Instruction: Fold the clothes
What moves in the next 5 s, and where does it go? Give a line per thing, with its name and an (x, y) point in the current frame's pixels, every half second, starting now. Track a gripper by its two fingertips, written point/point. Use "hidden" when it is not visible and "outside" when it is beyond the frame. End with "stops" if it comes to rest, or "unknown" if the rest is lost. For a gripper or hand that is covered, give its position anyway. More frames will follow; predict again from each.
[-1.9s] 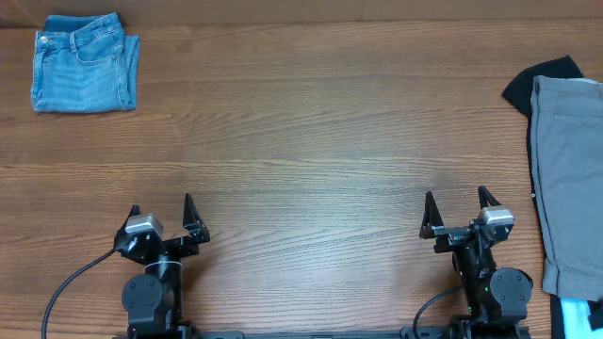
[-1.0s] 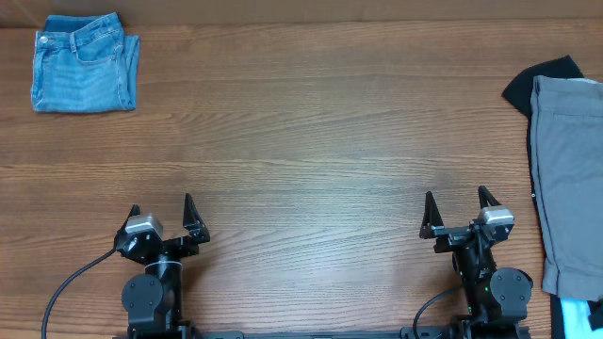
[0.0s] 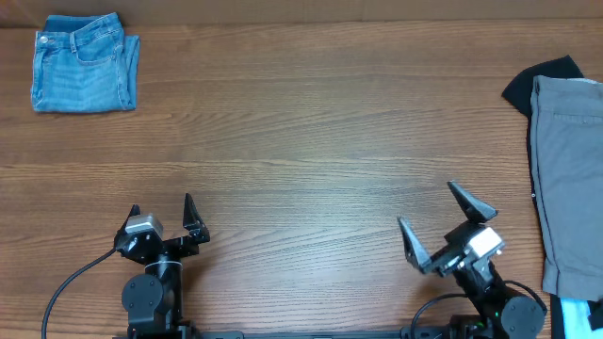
robot's right gripper: (400, 216)/(449, 182) (415, 208)/(468, 179) (465, 130)/(535, 122) (533, 52)/(598, 57) (523, 77)/(577, 80) (526, 115)/(572, 121) (523, 110)/(565, 117) (525, 114)/(560, 120) (521, 110)/(560, 119) (521, 113)/(561, 121) (525, 113)/(563, 123)

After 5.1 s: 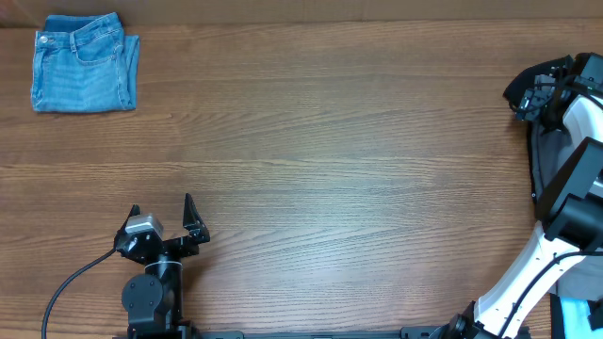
grey shorts: (584, 186) (584, 186) (585, 187) (586, 189) (587, 189) (588, 188) (590, 182) (579, 151) (467, 121) (315, 123) (300, 134)
robot's right gripper: (526, 113)/(563, 123) (533, 115)/(564, 124) (538, 119)/(567, 128) (544, 123)/(570, 129) (550, 123)/(562, 126) (554, 118)/(555, 118) (563, 110)/(563, 110) (584, 51)/(584, 51) (363, 36)/(364, 36) (216, 134)/(234, 128) (307, 85)/(345, 86)

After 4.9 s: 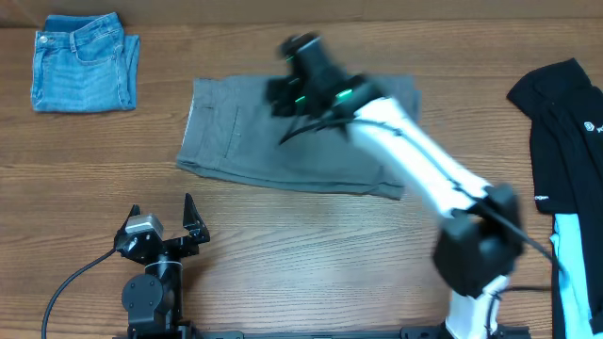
grey shorts: (300, 134) (300, 134) (300, 134) (311, 138) (326, 143) (340, 149) stops
robot's left gripper: (138, 206)/(188, 195) (138, 206)/(188, 195) (138, 206)/(188, 195) (138, 206)/(188, 195) (138, 206)/(188, 195) (138, 206)/(188, 195) (137, 206)/(188, 196) (160, 188)/(210, 192) (177, 130)/(225, 136) (201, 123)/(243, 118) (202, 137)/(243, 136)
robot's right gripper: (275, 94)/(306, 92) (373, 134)/(383, 136) (382, 171)/(385, 172) (407, 187)/(407, 187) (433, 129)/(442, 133) (442, 74)/(481, 101) (460, 75)/(497, 103) stops

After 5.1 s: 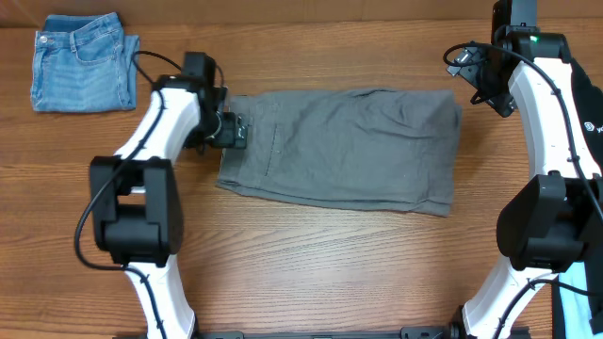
grey shorts: (343, 150) (343, 150) (343, 150) (339, 149) (332, 149) (330, 149) (284, 137) (264, 132) (256, 124) (245, 116) (224, 120)
robot's left gripper: (202, 141)/(243, 143) (214, 139)/(254, 146) (221, 137)/(251, 142) (214, 137)/(243, 139) (216, 138)/(232, 139) (225, 138)/(226, 138) (176, 146)/(177, 146) (159, 156)/(159, 156) (164, 99)/(164, 99) (159, 82)/(159, 82) (141, 83)/(141, 83)

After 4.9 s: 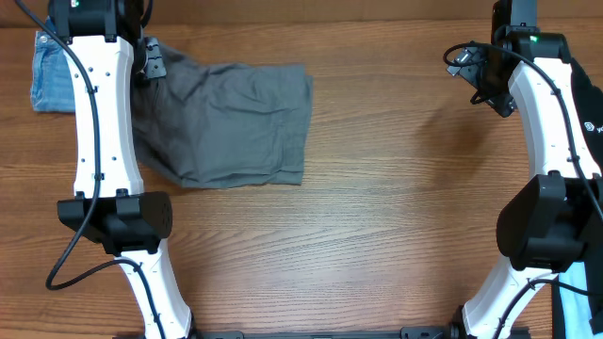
grey shorts: (220, 120) (239, 122) (256, 122) stops
robot's left gripper: (136, 83)/(136, 83) (203, 79)/(203, 79) (237, 87)/(238, 87) (232, 95)/(232, 95) (234, 87)/(273, 90) (216, 92)/(216, 92) (216, 122)/(216, 122) (188, 133)/(188, 133) (169, 103)/(204, 93) (205, 105)/(207, 105) (200, 111)/(201, 111)

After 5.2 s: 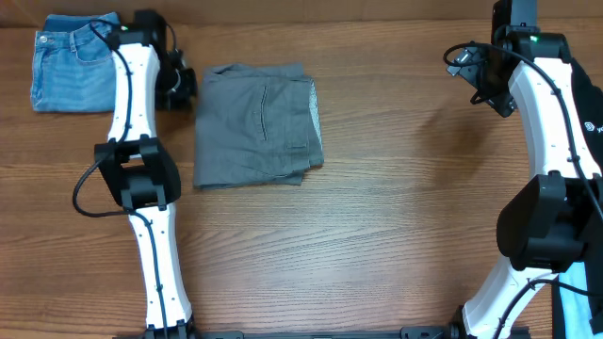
grey shorts: (257, 125) (257, 125) (257, 125) (260, 125) (249, 118) (218, 101) (190, 84) (166, 67) (145, 64) (125, 60) (108, 59)
robot's left gripper: (191, 105)/(192, 105) (172, 109)/(210, 101) (175, 132)/(211, 124) (200, 134)/(224, 127) (221, 129)/(222, 129) (177, 98)/(177, 98) (153, 77)/(153, 77) (117, 57)/(117, 57) (94, 56)/(94, 56) (83, 35)/(83, 35) (57, 39)/(57, 39)

